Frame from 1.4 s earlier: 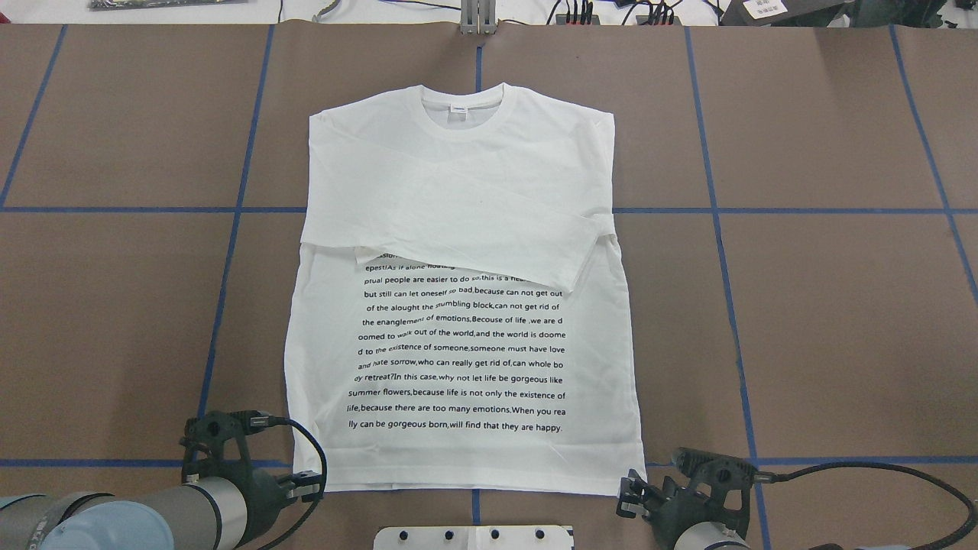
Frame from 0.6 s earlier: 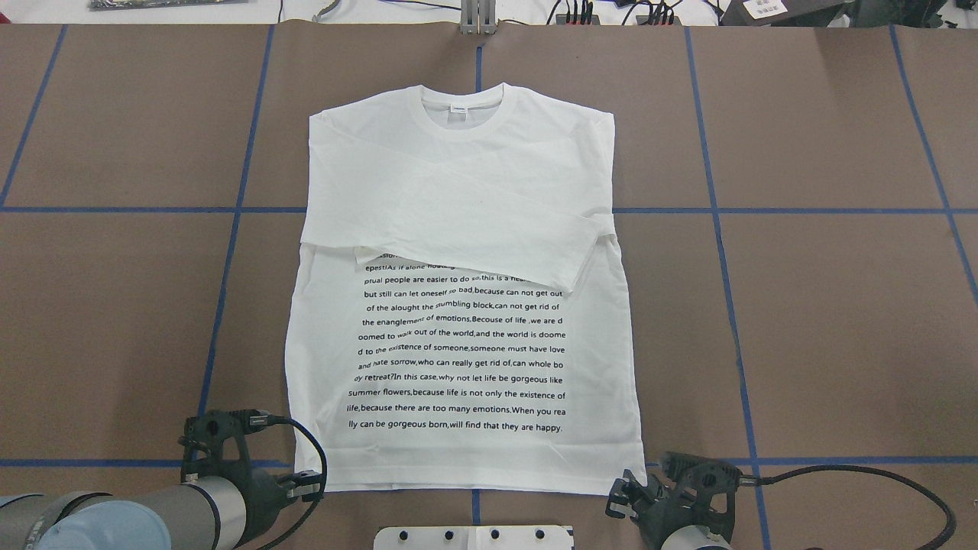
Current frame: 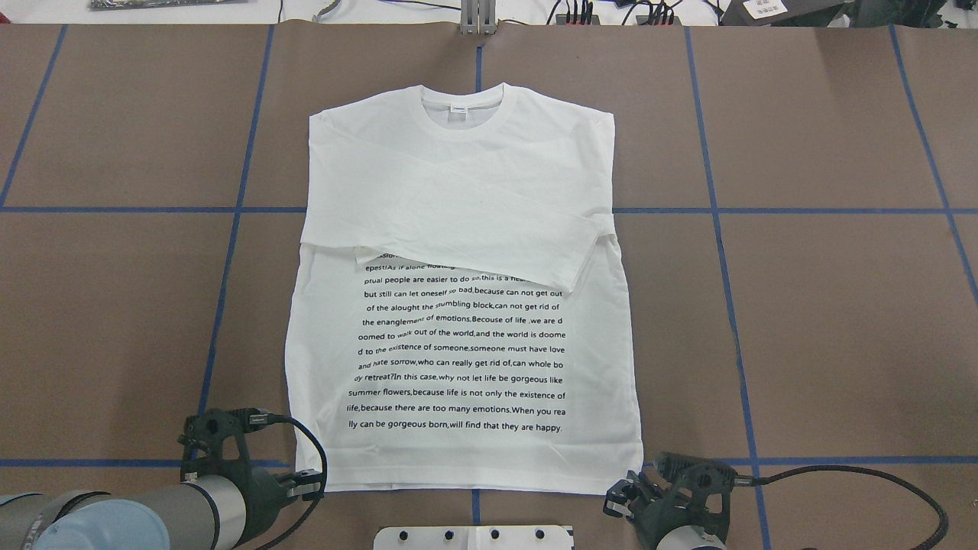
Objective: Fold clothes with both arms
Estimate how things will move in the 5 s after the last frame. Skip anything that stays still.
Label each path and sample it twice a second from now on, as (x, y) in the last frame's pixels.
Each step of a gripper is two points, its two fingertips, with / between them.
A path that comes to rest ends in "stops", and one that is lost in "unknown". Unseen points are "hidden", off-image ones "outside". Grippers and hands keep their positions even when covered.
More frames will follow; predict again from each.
white printed T-shirt: (463, 298) (465, 320) (468, 342) (470, 343) (465, 294) (462, 256) stops
robot's left gripper: (313, 476)/(313, 476) (317, 477)/(318, 477) (288, 491)/(289, 491) (290, 424)/(290, 423) (257, 284)/(258, 284) (267, 218)/(267, 218) (282, 176)/(282, 176) (295, 173)/(296, 173) (304, 177)/(305, 177) (308, 177)/(311, 177) (283, 195)/(320, 200)
robot's right gripper: (628, 475)/(636, 476) (633, 451)/(635, 452) (683, 455)/(686, 456) (693, 401)/(696, 401) (663, 258)/(665, 259) (630, 192)/(633, 192) (625, 152)/(628, 153) (619, 142)/(621, 142) (619, 147)/(620, 147) (601, 145)/(612, 146) (577, 145)/(630, 146)

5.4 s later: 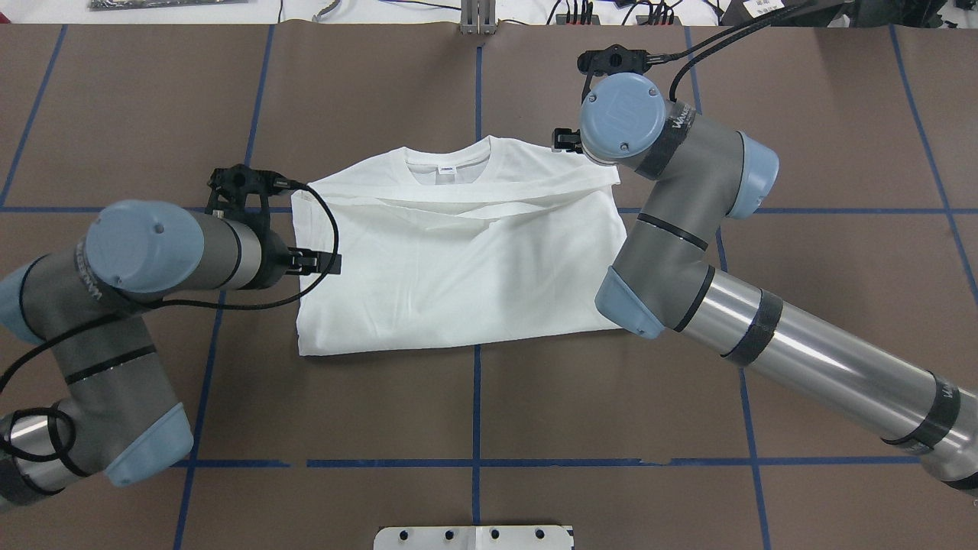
white printed T-shirt: (460, 251) (460, 251) (460, 251) (460, 251) (442, 244) (410, 231) (390, 208) (381, 191) stops
robot's left gripper: (277, 259)/(333, 264) (294, 329)/(346, 332) (316, 339)/(342, 341) (326, 338)/(327, 338) (269, 292)/(270, 292) (209, 185)/(210, 186) (240, 99)/(241, 100) (270, 47)/(276, 49) (239, 53)/(286, 68) (231, 56)/(281, 71) (227, 59)/(276, 74)
robot's right gripper: (574, 146)/(631, 146) (571, 146)/(629, 147) (570, 145)/(627, 146) (570, 146)/(627, 148) (570, 148)/(627, 149) (563, 153)/(620, 155) (551, 163)/(609, 166) (541, 166)/(599, 168) (491, 154)/(543, 170) (476, 163)/(514, 179) (480, 173)/(510, 185)

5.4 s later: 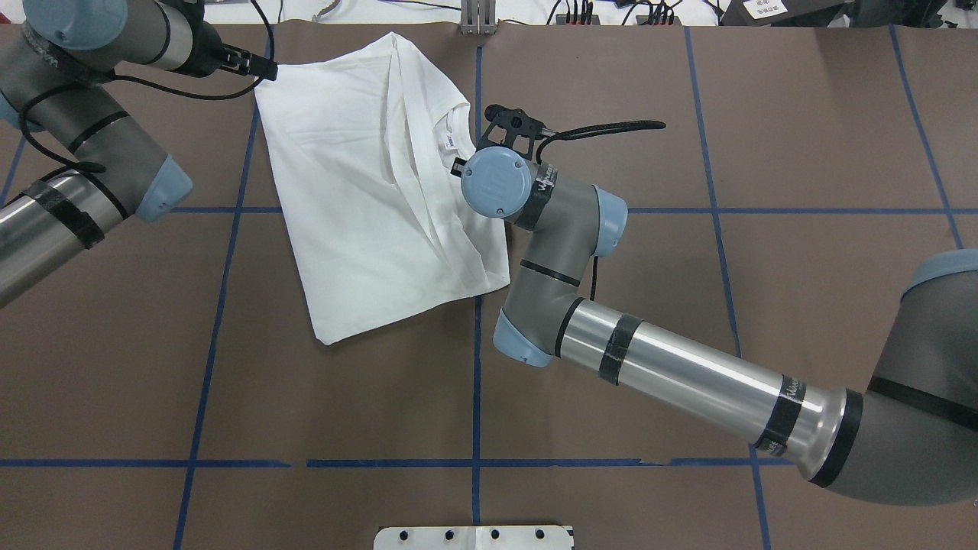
white printed T-shirt: (379, 189) (407, 202) (446, 219) (480, 240) stops
robot's right gripper: (484, 176)/(498, 182) (491, 177)/(493, 177) (555, 231)/(557, 232) (583, 261)/(594, 263) (526, 227)/(579, 233) (477, 202)/(535, 210) (477, 202)/(519, 208) (492, 209)/(508, 211) (494, 211)/(504, 213) (512, 203)/(512, 203) (556, 202)/(556, 202)

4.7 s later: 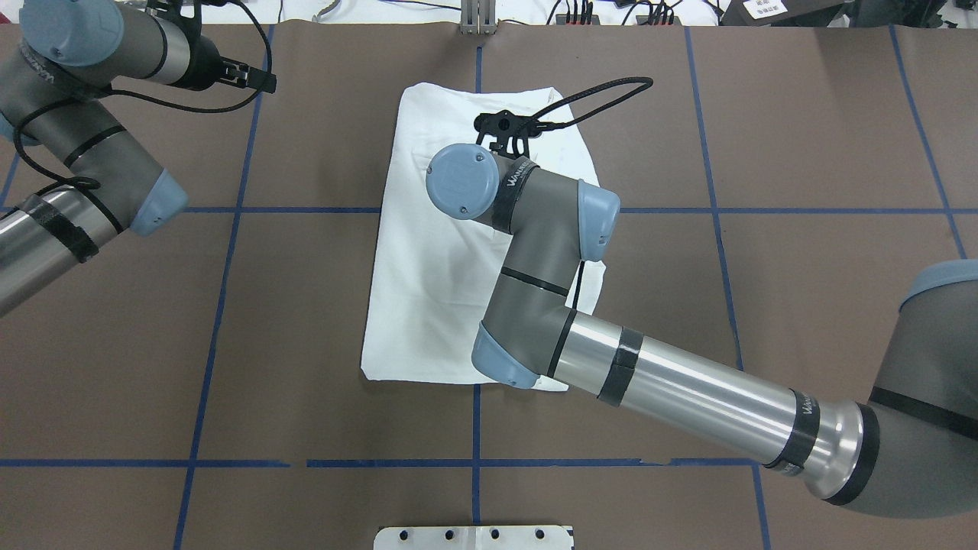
robot's right gripper: (524, 200)/(524, 200) (569, 206)/(569, 206) (589, 214)/(592, 214) (537, 212)/(578, 216) (505, 261)/(562, 268) (513, 318)/(569, 324) (537, 343)/(592, 345) (603, 353)/(660, 346) (613, 331)/(676, 322) (582, 230)/(646, 224) (545, 147)/(601, 147)

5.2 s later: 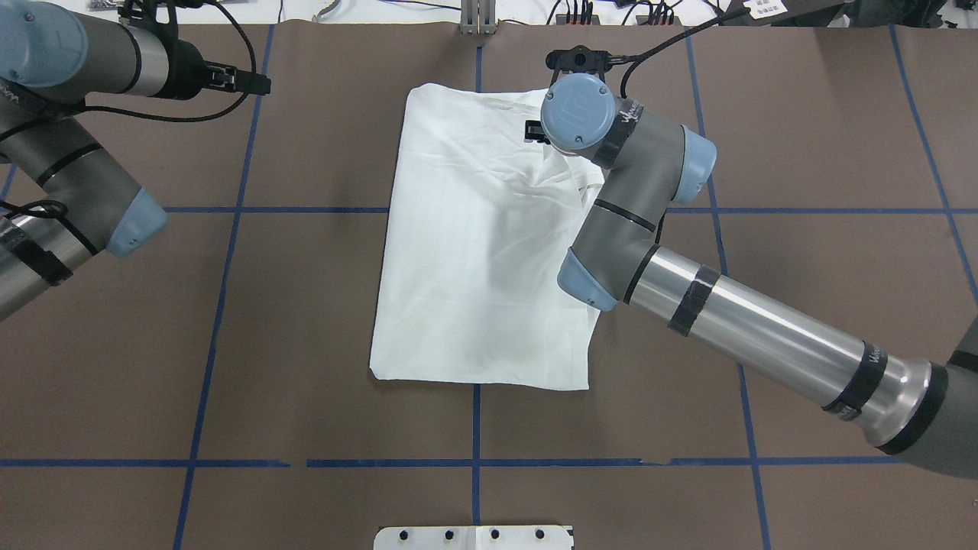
robot's left gripper: (219, 76)/(269, 87) (221, 76)/(271, 87) (224, 81)/(274, 92) (232, 87)/(281, 97) (270, 148)/(322, 152) (328, 279)/(382, 274) (350, 346)/(402, 343) (368, 361)/(399, 360) (374, 363)/(399, 362) (379, 362)/(398, 362) (391, 357)/(392, 357)
robot's right gripper: (546, 137)/(598, 139) (558, 145)/(608, 146) (590, 138)/(640, 134) (596, 119)/(648, 113) (611, 153)/(668, 156) (643, 217)/(701, 226) (641, 229)/(700, 237) (641, 230)/(699, 238) (640, 231)/(699, 238) (640, 232)/(699, 239) (628, 241)/(686, 253)

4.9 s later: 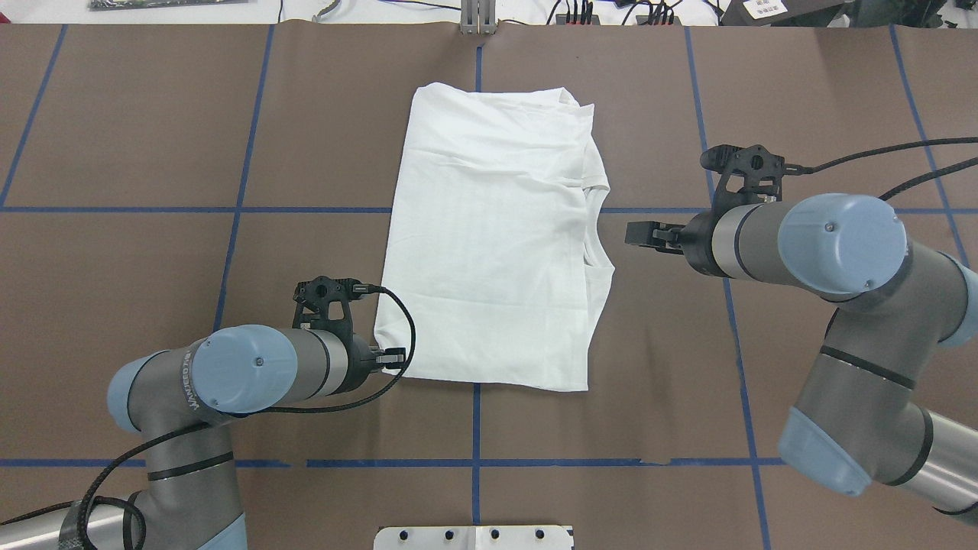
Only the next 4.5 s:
robot's right gripper: (632, 239)/(690, 249) (587, 296)/(638, 322) (529, 348)/(571, 384) (527, 356)/(559, 389) (525, 349)/(555, 384) (512, 349)/(540, 383) (520, 351)/(541, 376) (535, 361)/(543, 372) (526, 352)/(553, 385) (529, 354)/(555, 387)

